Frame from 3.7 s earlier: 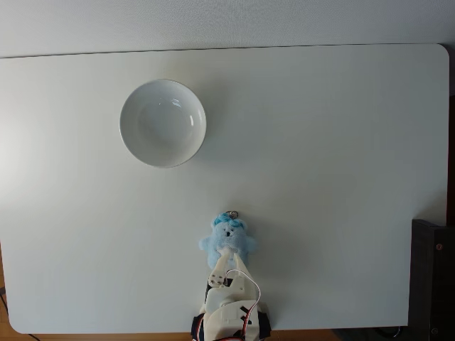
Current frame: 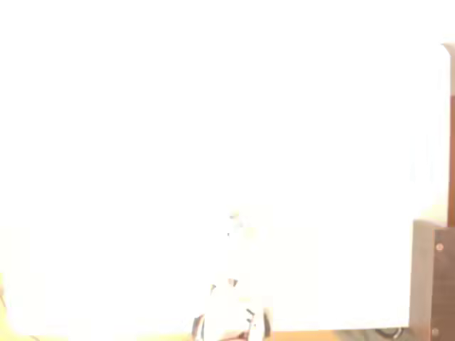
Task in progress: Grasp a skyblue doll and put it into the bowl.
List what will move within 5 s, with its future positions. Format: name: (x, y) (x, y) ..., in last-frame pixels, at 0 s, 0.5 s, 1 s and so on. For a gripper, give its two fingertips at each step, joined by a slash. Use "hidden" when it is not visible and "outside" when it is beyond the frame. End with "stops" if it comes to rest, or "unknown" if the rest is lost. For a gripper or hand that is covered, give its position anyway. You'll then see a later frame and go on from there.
gripper: (234, 233)/(235, 259) (246, 238)/(241, 262) (260, 249)/(246, 273) (259, 238)/(245, 274) (257, 236)/(243, 279) (257, 231)/(241, 279) (257, 226)/(242, 273) (257, 222)/(242, 266) (256, 224)/(242, 268) (256, 218)/(251, 232) (256, 217)/(254, 225)

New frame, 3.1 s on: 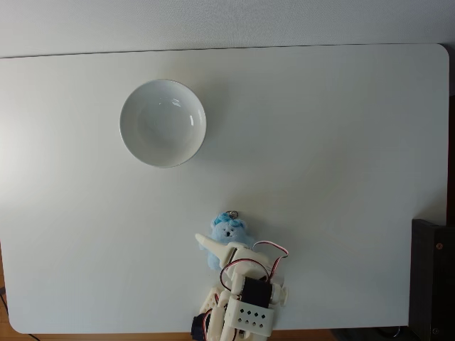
sky-blue plush bear doll: (228, 242) (228, 242) (231, 243) (234, 244) (237, 245) (247, 236) (256, 227) (258, 220) (250, 209) (231, 186) (206, 153)
gripper: (256, 227)/(241, 273) (257, 222)/(242, 266) (256, 223)/(242, 265) (256, 217)/(253, 226) (256, 217)/(254, 224) (258, 212)/(256, 219) (269, 193)/(267, 200) (278, 187)/(274, 194) (260, 177)/(258, 184) (239, 147)/(238, 155) (201, 112)/(203, 121)

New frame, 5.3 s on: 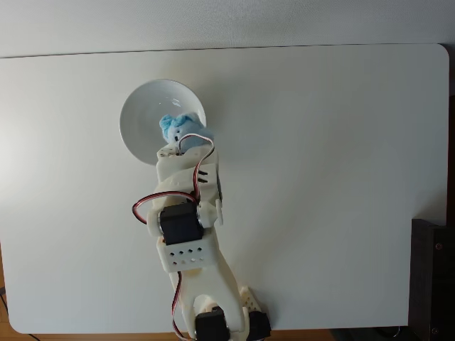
sky-blue plush bear doll: (187, 145) (175, 128) (153, 119) (154, 118) (155, 118) (160, 121) (166, 125) stops
gripper: (177, 105)/(180, 114) (165, 92)/(168, 101) (142, 85)/(147, 93) (138, 84)/(143, 92) (149, 81)/(156, 91) (156, 86)/(179, 128) (156, 79)/(180, 123) (191, 57)/(206, 102) (195, 44)/(203, 67) (191, 97)/(191, 98) (183, 197)/(183, 197)

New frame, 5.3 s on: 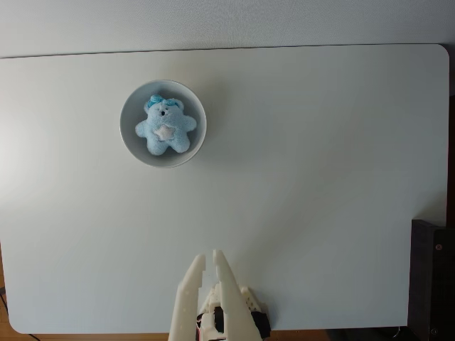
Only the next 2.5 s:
gripper: (182, 290)/(182, 290) (199, 228)/(200, 228) (211, 234)/(211, 234) (215, 223)/(215, 223) (229, 207)/(229, 207) (230, 208)/(230, 208)

